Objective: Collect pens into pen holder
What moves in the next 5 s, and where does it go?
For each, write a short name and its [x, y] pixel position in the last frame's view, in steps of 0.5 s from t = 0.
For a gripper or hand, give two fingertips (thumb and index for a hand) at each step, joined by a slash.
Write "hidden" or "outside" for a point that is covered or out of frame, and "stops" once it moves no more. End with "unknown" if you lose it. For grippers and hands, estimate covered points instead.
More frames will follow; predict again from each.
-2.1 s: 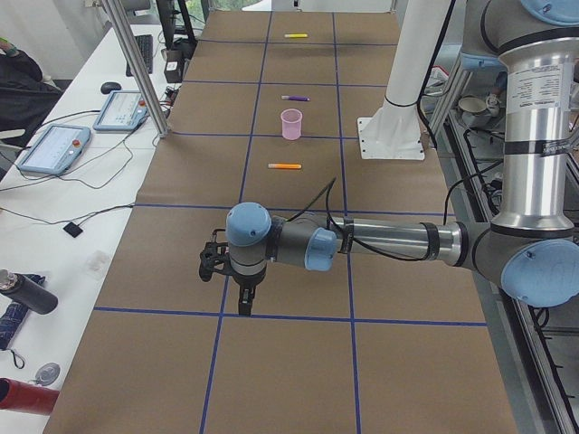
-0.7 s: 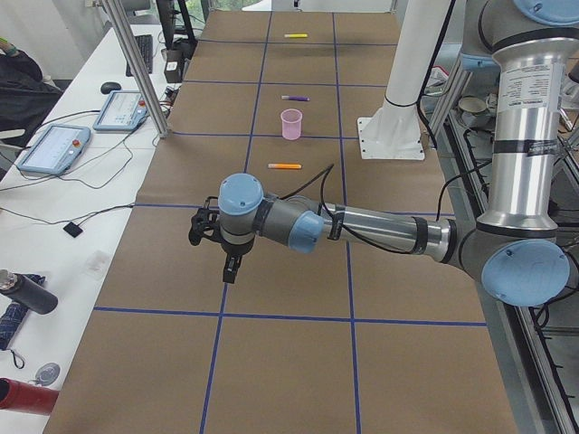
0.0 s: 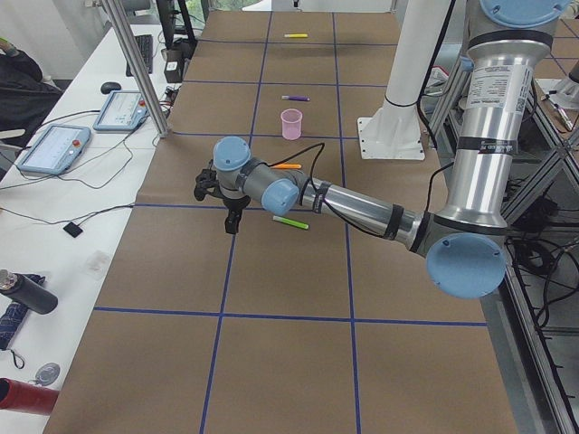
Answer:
robot's left gripper: [235, 231]/[243, 206] [254, 217]/[264, 196] [267, 213]/[276, 195] [268, 223]/[278, 204] [271, 225]/[281, 207] [272, 225]/[282, 208] [274, 228]/[283, 210] [276, 228]/[283, 215] stops

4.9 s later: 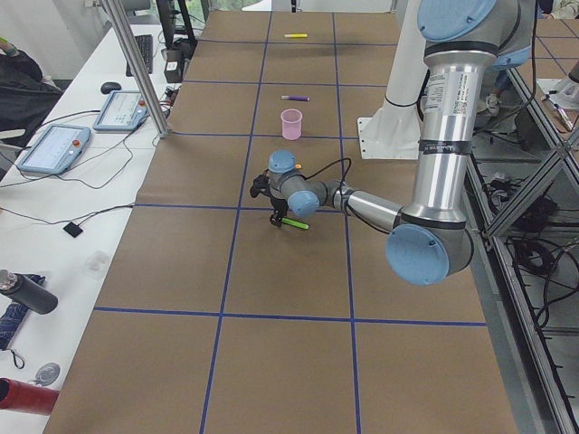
green pen: [290, 222] [290, 222] [291, 219] [292, 217] [291, 212] [276, 184] [260, 156] [246, 136] [243, 129] stops
robot's left gripper: [279, 226]/[284, 216] [280, 226]/[284, 217] [280, 226]/[285, 218] [282, 223]/[284, 220] [285, 212]/[287, 208] [270, 182]/[272, 178] [251, 155]/[253, 152] [237, 135]/[238, 131] [233, 127]/[235, 124] stops
robot's right gripper: [294, 13]/[295, 8] [294, 13]/[295, 8] [294, 13]/[295, 8] [294, 13]/[295, 8] [289, 12]/[289, 7] [289, 15]/[289, 10] [288, 23]/[288, 17] [290, 28]/[291, 21] [291, 33]/[292, 26] [291, 37]/[293, 30] [292, 38]/[293, 32]

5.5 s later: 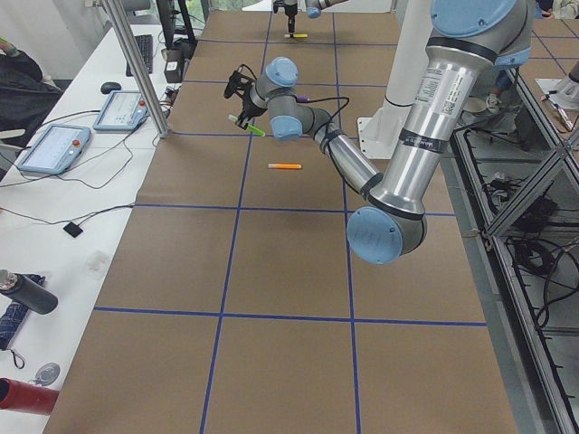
green pen: [247, 126] [247, 126] [247, 124] [248, 122] [248, 121] [260, 107] [268, 105] [274, 107] [280, 109] [284, 113] [287, 117]
yellow pen: [296, 36] [296, 36] [295, 36] [294, 36] [293, 35] [290, 34] [287, 32] [285, 30] [282, 28] [278, 25] [273, 23]
robot's left gripper: [237, 125]/[239, 121] [237, 125]/[239, 121] [237, 125]/[239, 121] [238, 125]/[239, 122] [238, 122]/[240, 118] [250, 105]/[252, 101] [266, 98]/[267, 94] [269, 101]/[270, 97] [271, 108]/[272, 104] [279, 110]/[280, 107] [280, 113]/[283, 106]
robot's right gripper: [293, 39]/[294, 33] [293, 39]/[294, 34] [294, 39]/[294, 36] [294, 39]/[294, 37] [292, 38]/[293, 37] [288, 37]/[288, 36] [282, 34]/[283, 33] [280, 31]/[280, 30] stops

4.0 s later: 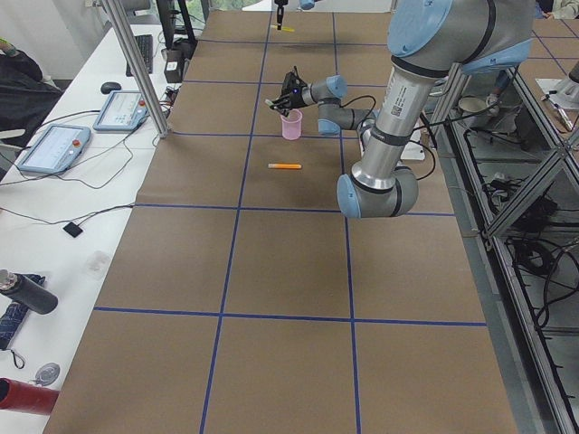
green pen: [280, 109] [284, 113] [287, 117] [290, 121] [290, 123] hidden hidden hidden hidden hidden hidden
yellow pen: [282, 28] [278, 25] [273, 23] [268, 20] [260, 13] [258, 14] [256, 21] [255, 32] [255, 35] [256, 41] [258, 47]
robot's left gripper: [271, 108]/[272, 105] [280, 110]/[281, 107] [280, 113]/[283, 105] [277, 107]/[284, 89] [273, 126]/[278, 109] [275, 142]/[279, 125] [275, 156]/[278, 141] [274, 164]/[278, 150] [275, 168]/[279, 154] stops
robot's right gripper: [280, 31]/[280, 30] [280, 30]/[280, 29] [277, 29]/[277, 28] [265, 23]/[265, 22] [256, 14]/[256, 14] [254, 14]/[253, 13] [252, 23]/[252, 23] [251, 33]/[251, 32] [252, 36]/[251, 35] [253, 40]/[252, 39] [255, 48]/[254, 48]

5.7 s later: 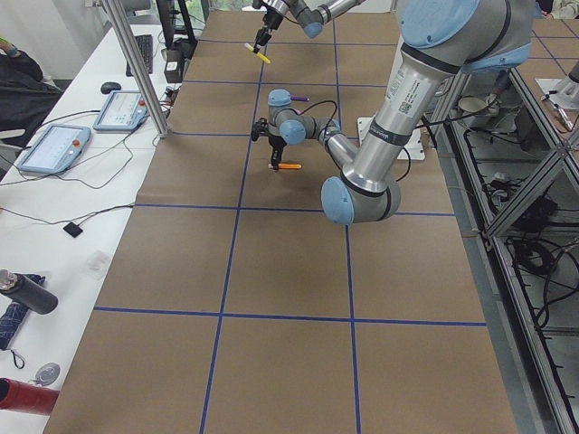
orange pen: [285, 166] [284, 166] [282, 164] [278, 157] [272, 149] [263, 144] [253, 138] [249, 135] [248, 133] [244, 126] [241, 123]
yellow pen: [258, 53] [257, 54] [256, 55] [255, 55] [254, 56] hidden hidden hidden hidden [290, 122] [290, 122]
robot's left gripper: [276, 170]/[279, 161] [276, 170]/[279, 163] [277, 168]/[278, 166] [274, 165]/[275, 162] [264, 151]/[265, 148] [252, 143]/[253, 140] [244, 137]/[245, 134] [240, 137]/[241, 133] [239, 135]/[240, 131] [234, 128]/[236, 124] [224, 117]/[226, 113]
robot's right gripper: [254, 54]/[253, 53] [253, 55]/[252, 54] [252, 56]/[251, 55] [251, 55]/[250, 55] [251, 57]/[250, 57] [258, 71]/[257, 71] [272, 92]/[271, 92] [277, 106]/[276, 104] [280, 111]/[278, 110] [284, 113]/[279, 107] [282, 104]/[274, 98]

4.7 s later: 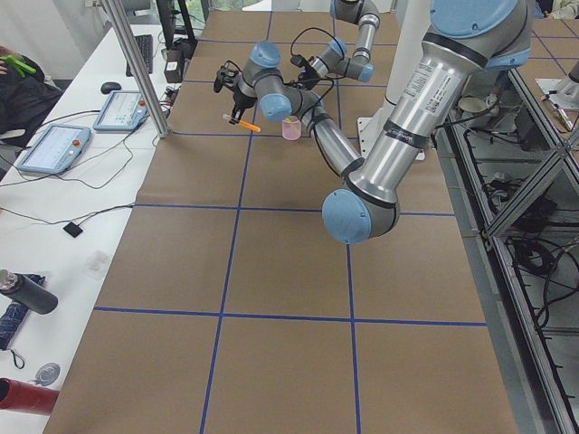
orange pen: [242, 123] [241, 122] [240, 122] [239, 121] [246, 116] [254, 110] [260, 107] [263, 108] [267, 108] [271, 107] [274, 107]
human hand: [3, 61]/[6, 69] [2, 62]/[6, 69] [2, 63]/[6, 70] [2, 63]/[5, 70] [7, 62]/[14, 70] [13, 61]/[24, 69] [19, 62]/[31, 70] [24, 65]/[37, 73] stops
robot's left gripper: [232, 124]/[233, 120] [218, 115]/[219, 111] [218, 123]/[220, 119] [230, 120]/[231, 116] [239, 112]/[240, 109] [248, 105]/[250, 101] [251, 104]/[253, 100] [253, 105]/[255, 101] [259, 106]/[260, 102] [261, 106]/[263, 102] [266, 104]/[268, 100]
robot's right gripper: [286, 109]/[278, 103] [274, 98]/[269, 93] [263, 81]/[264, 74] [269, 79]/[273, 69] [273, 91]/[277, 80] [278, 99]/[281, 88] [284, 101]/[287, 90] [288, 102]/[291, 95] [289, 102]/[291, 96] [290, 100]/[291, 98] [290, 97]/[291, 95]

